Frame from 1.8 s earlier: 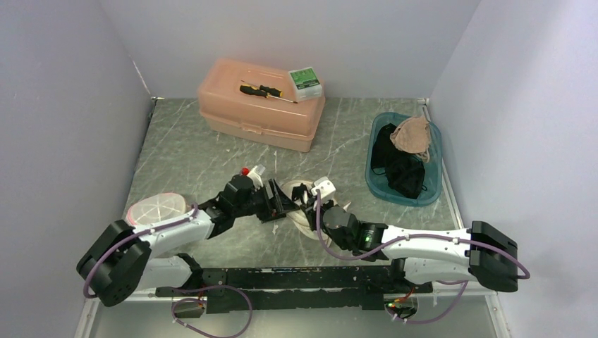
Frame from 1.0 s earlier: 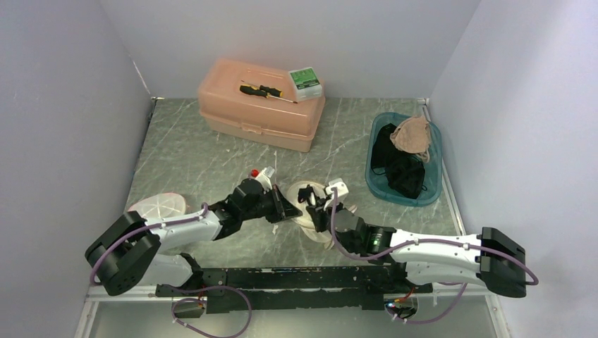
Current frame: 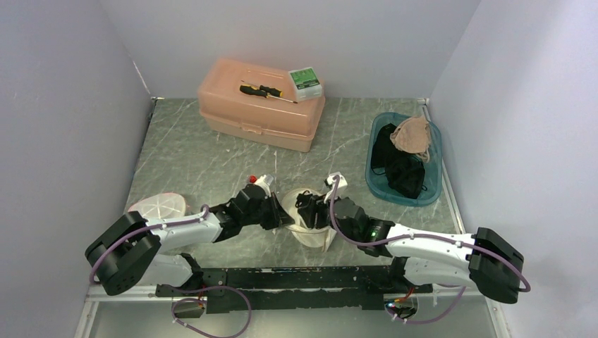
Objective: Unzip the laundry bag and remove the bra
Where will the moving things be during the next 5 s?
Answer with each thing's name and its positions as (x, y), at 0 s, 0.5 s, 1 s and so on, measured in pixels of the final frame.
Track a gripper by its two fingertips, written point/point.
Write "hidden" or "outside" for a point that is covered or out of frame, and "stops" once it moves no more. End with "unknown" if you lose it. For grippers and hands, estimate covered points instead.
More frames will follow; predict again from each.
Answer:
white bra with black trim: (308, 208) (307, 210) (300, 213) (317, 192) (334, 174) (348, 174) (348, 183) (355, 175) (387, 155) (408, 156) (405, 164)
robot's left gripper: (293, 221)/(293, 221) (292, 223)/(292, 223) (292, 220)/(292, 220) (290, 220)/(290, 220) (276, 219)/(278, 218) (253, 219)/(273, 215) (244, 209)/(261, 203) (262, 213)/(263, 213) (251, 213)/(264, 208) (237, 219)/(254, 209) (234, 226)/(254, 213)
robot's right gripper: (298, 210)/(310, 205) (301, 212)/(302, 212) (293, 219)/(293, 218) (305, 201)/(305, 201) (331, 167)/(332, 167) (343, 170)/(344, 170) (345, 181)/(345, 181) (342, 175)/(343, 174) (379, 136)/(380, 136) (413, 148)/(414, 148) (406, 159)/(408, 160)

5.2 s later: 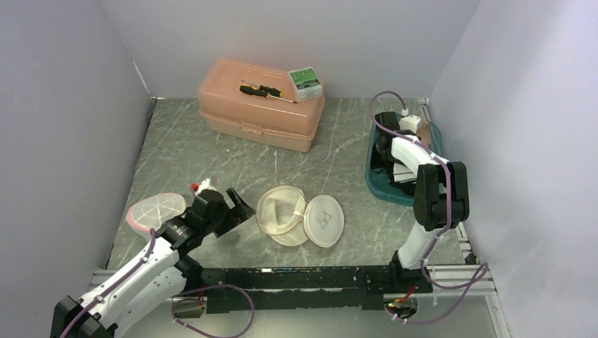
beige mesh laundry bag: (300, 217) (300, 217) (300, 217) (300, 217) (300, 217) (300, 217) (300, 216) (299, 214) (299, 213) (295, 207) (289, 201)
robot's left gripper: (235, 223)/(254, 211) (231, 221)/(250, 209) (236, 219)/(254, 210) (236, 221)/(254, 212) (233, 215)/(253, 207) (245, 211)/(262, 206) (259, 207)/(260, 207) (261, 197)/(261, 197) (261, 196)/(261, 196) (260, 195)/(260, 195) (262, 180)/(262, 180)
robot's right gripper: (399, 158)/(411, 163) (399, 139)/(416, 149) (400, 155)/(404, 160) (398, 166)/(402, 172) (355, 128)/(370, 136) (322, 195)/(335, 194) (313, 218)/(326, 214) (308, 205)/(323, 202) (302, 197)/(315, 196) (309, 189)/(309, 189) (313, 168)/(313, 168)

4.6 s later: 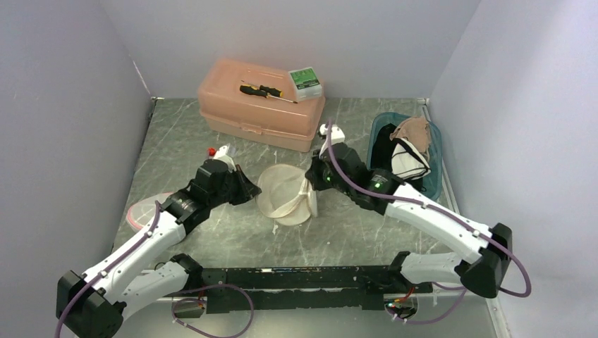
beige mesh laundry bag: (287, 194) (289, 203) (291, 209) (290, 209) (288, 207) (288, 203) (287, 200) (288, 199) (288, 199) (288, 199) (290, 192)
robot's left gripper: (260, 190)/(260, 190) (263, 188)/(263, 188) (258, 199)/(258, 199) (257, 201)/(257, 201) (247, 203)/(247, 203) (246, 206)/(246, 206) stops
robot's right gripper: (307, 175)/(307, 175) (317, 182)/(317, 181) (317, 192)/(335, 190) (332, 200)/(351, 201) (311, 220)/(324, 219) (297, 222)/(318, 217) (315, 198)/(339, 200) (314, 202)/(328, 211) (323, 201)/(332, 218) (327, 192)/(333, 207) (325, 198)/(326, 199)

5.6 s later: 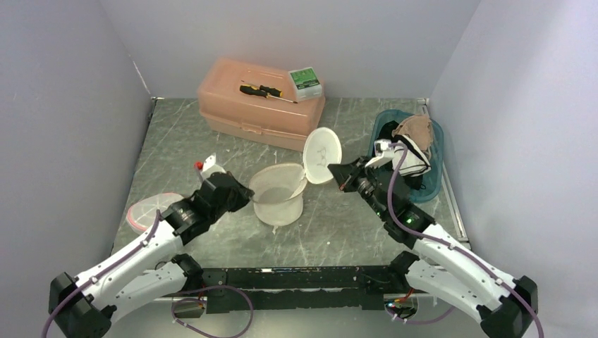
beige mesh laundry bag: (292, 182) (294, 191) (291, 195) (287, 191) (284, 190) (282, 197) (281, 201) (282, 201) stops
robot's left gripper: (252, 192)/(252, 192) (260, 194)/(260, 194) (256, 203)/(265, 199) (234, 206)/(250, 197) (213, 214)/(231, 202) (212, 216)/(230, 204) (215, 214)/(234, 202) (247, 208)/(265, 200) (252, 210)/(264, 206) (251, 215)/(258, 212) (254, 214)/(260, 211)
robot's right gripper: (330, 165)/(331, 165) (329, 179)/(329, 178) (323, 188)/(323, 188) (304, 185)/(305, 184) (287, 191)/(287, 190) (278, 212)/(281, 201) (276, 213)/(291, 188) (307, 187)/(330, 179) (301, 196)/(319, 197) (296, 201)/(310, 204) (296, 202)/(302, 204)

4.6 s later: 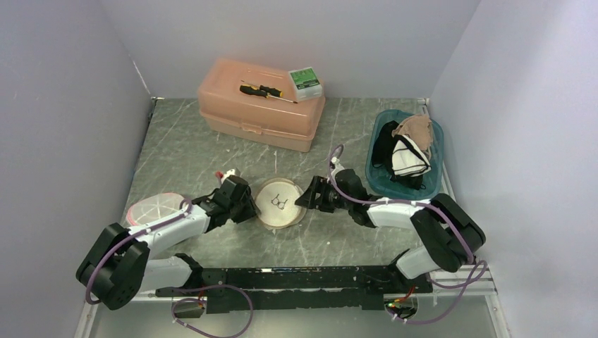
beige mesh laundry bag: (280, 204) (280, 206) (284, 205) (287, 204) (287, 204) (287, 204) (287, 204) (287, 204) (285, 203) (275, 199) (268, 196)
robot's left gripper: (252, 214)/(259, 211) (254, 216)/(260, 213) (256, 214)/(263, 211) (247, 212)/(261, 205) (236, 215)/(251, 208) (231, 219)/(245, 211) (249, 211)/(261, 204) (259, 214)/(270, 210) (260, 213)/(272, 208) (235, 208)/(251, 200) (244, 220)/(257, 215)
robot's right gripper: (296, 202)/(309, 205) (298, 204)/(302, 205) (299, 202)/(308, 203) (308, 193)/(322, 192) (287, 230)/(300, 222) (302, 225)/(323, 223) (306, 201)/(325, 207) (301, 202)/(317, 207) (302, 203)/(312, 207) (291, 194)/(298, 199) (299, 184)/(316, 189)

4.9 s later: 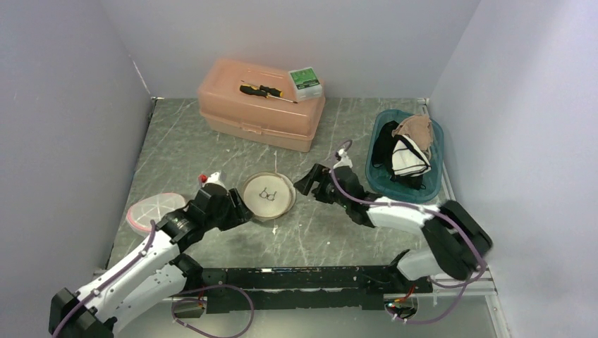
beige mesh laundry bag: (268, 196) (268, 196) (270, 190) (275, 175) (277, 169) stops
pink-trimmed white mesh laundry bag: (159, 218) (159, 218) (159, 219) (161, 219) (162, 219) (162, 219) (163, 219) (164, 219) (164, 219) (166, 218) (171, 209)
robot's left gripper: (241, 220)/(253, 215) (252, 234)/(269, 220) (265, 219)/(274, 198) (262, 191)/(266, 174) (240, 196)/(252, 175) (179, 228)/(194, 202) (158, 215)/(178, 189) (136, 226)/(150, 198) (153, 236)/(161, 210) (158, 222)/(160, 213) (167, 197)/(167, 197)
robot's right gripper: (295, 185)/(312, 191) (321, 197)/(339, 200) (327, 200)/(345, 202) (330, 203)/(348, 204) (332, 204)/(351, 204) (328, 209)/(346, 208) (325, 211)/(342, 208) stops

